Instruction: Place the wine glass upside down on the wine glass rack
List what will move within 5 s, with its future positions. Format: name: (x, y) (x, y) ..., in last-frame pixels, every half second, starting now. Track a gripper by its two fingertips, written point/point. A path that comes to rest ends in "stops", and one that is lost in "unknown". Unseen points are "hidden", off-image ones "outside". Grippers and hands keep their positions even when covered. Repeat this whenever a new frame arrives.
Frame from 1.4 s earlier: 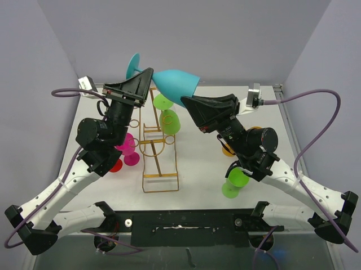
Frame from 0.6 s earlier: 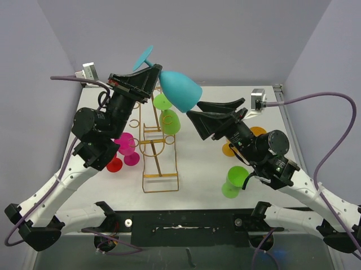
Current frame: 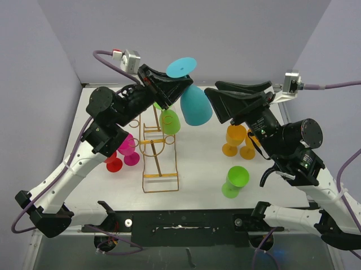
blue wine glass: (192, 96) (191, 100) (191, 104) (192, 109) (202, 113) (204, 117) (190, 122) (180, 125) (177, 127) (174, 131) (170, 132)
robot's left gripper: (189, 77)/(190, 78) (196, 92)/(196, 93) (196, 99)/(197, 100) (194, 97)/(198, 105) (181, 98)/(188, 108) (134, 99)/(145, 101) (112, 112)/(124, 110) stops
robot's right gripper: (205, 87)/(213, 82) (199, 84)/(208, 85) (197, 89)/(199, 89) (201, 91)/(202, 91) (214, 93)/(214, 93) (203, 109)/(203, 109) (186, 113)/(186, 113) (181, 112)/(181, 112) (177, 114)/(177, 114) (173, 114)/(175, 115) (173, 110)/(182, 116)

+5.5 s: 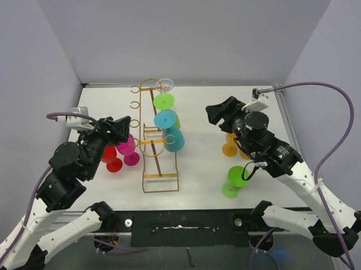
orange wine glass: (234, 140) (234, 140) (234, 140) (233, 140) (224, 116) (217, 86) (210, 63) (197, 65) (193, 69) (191, 69) (188, 73)
robot's left gripper: (114, 116)/(128, 116) (105, 121)/(120, 122) (104, 122)/(119, 123) (110, 122)/(125, 124) (119, 113)/(132, 116) (143, 97)/(151, 97) (167, 73)/(171, 68) (182, 64)/(185, 57) (180, 61)/(180, 58) (177, 57)/(177, 56) (174, 56)/(174, 55)
robot's right gripper: (208, 107)/(221, 112) (230, 124)/(240, 126) (225, 132)/(230, 132) (227, 133)/(227, 133) (223, 114)/(223, 114) (222, 79)/(222, 79) (216, 71)/(216, 71) (204, 76)/(204, 76) (197, 83)/(197, 83) (198, 83)/(198, 83) (194, 88)/(199, 83)

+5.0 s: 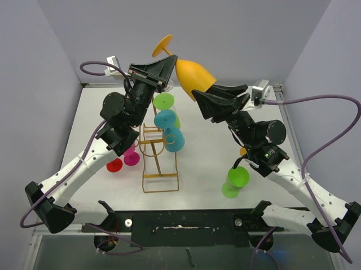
orange wine glass: (189, 73) (169, 72) (126, 61) (121, 76) (120, 93) (122, 101) (126, 103) (129, 103) (132, 104) stops
robot's left gripper: (174, 56)/(174, 55) (155, 56)/(155, 56) (111, 43)/(111, 42) (99, 58)/(100, 58) (111, 84)/(112, 84) (123, 87)/(124, 88) (126, 93)/(127, 94) (129, 93)/(130, 93) (132, 94)/(133, 94) (135, 95)/(135, 95) (132, 96)/(136, 99)
robot's right gripper: (194, 88)/(199, 83) (200, 93)/(209, 86) (207, 106)/(216, 98) (212, 108)/(224, 104) (214, 108)/(226, 107) (214, 109)/(225, 108) (213, 109)/(225, 108) stops

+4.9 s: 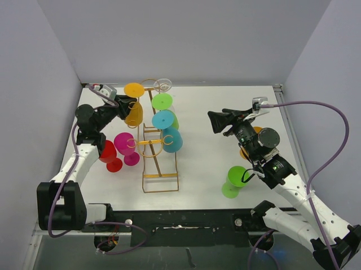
orange wine glass: (254, 142) (254, 142) (254, 142) (254, 142) (254, 142) (253, 142) (244, 131) (223, 98) (193, 78) (157, 79) (131, 92)
robot's left gripper: (133, 96)/(135, 98) (124, 95)/(134, 100) (110, 105)/(122, 108) (84, 115)/(102, 111) (90, 127)/(108, 125) (93, 123)/(112, 124) (97, 117)/(114, 119) (110, 92)/(121, 94) (118, 83)/(118, 82) (110, 90)/(104, 86) (109, 91)/(104, 86)
robot's right gripper: (211, 111)/(222, 109) (213, 110)/(224, 109) (215, 116)/(228, 115) (237, 120)/(253, 123) (246, 129)/(254, 131) (248, 134)/(248, 134) (246, 125)/(246, 125) (224, 94)/(224, 94) (202, 80)/(202, 80) (155, 90)/(155, 90) (134, 108)/(134, 108)

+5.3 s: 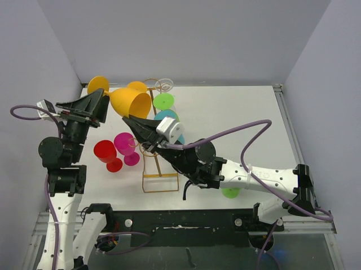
orange wine glass: (123, 100) (121, 101) (120, 103) (118, 104) (118, 102) (120, 97) (109, 94) (96, 94) (108, 104) (118, 111) (124, 114)
robot's left gripper: (106, 93)/(102, 88) (106, 93)/(104, 91) (106, 92)/(104, 91) (106, 92)/(104, 91) (104, 91)/(103, 90) (106, 87)/(105, 87) (93, 71)/(93, 71) (79, 79)/(80, 79) (107, 91)/(107, 91) (118, 99)/(119, 99) (127, 103)/(127, 104)
robot's right gripper: (125, 115)/(125, 115) (124, 117)/(124, 117) (122, 120)/(122, 120) (121, 122)/(121, 122) (120, 123)/(121, 123) (130, 128)/(142, 114) (165, 122)/(181, 109) (179, 120)/(195, 109) (183, 121)/(199, 111) (182, 123)/(197, 113) (182, 125)/(196, 116)

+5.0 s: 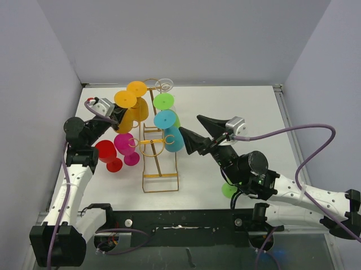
orange wine glass: (124, 114) (127, 115) (128, 116) (130, 116) (132, 118) (134, 119) stops
green wine glass: (236, 182) (236, 182) (236, 182) (236, 182) (236, 182) (236, 182) (236, 182) (236, 182) (236, 182) (238, 185) (244, 191)
robot's left gripper: (127, 103)/(127, 104) (130, 106)/(131, 106) (131, 106)/(131, 107) (132, 107)/(132, 107) (134, 108)/(134, 108) (135, 108)/(135, 109) (135, 109)/(137, 111) (124, 110)/(133, 115) (95, 119)/(107, 119) (82, 117)/(99, 116) (94, 115)/(109, 116)
robot's right gripper: (182, 125)/(197, 116) (187, 124)/(202, 115) (187, 124)/(201, 116) (187, 124)/(201, 116) (187, 124)/(202, 116) (187, 125)/(201, 116) (186, 125)/(201, 116) (189, 126)/(204, 117) (193, 130)/(209, 124) (218, 139)/(232, 139) (221, 170)/(227, 170)

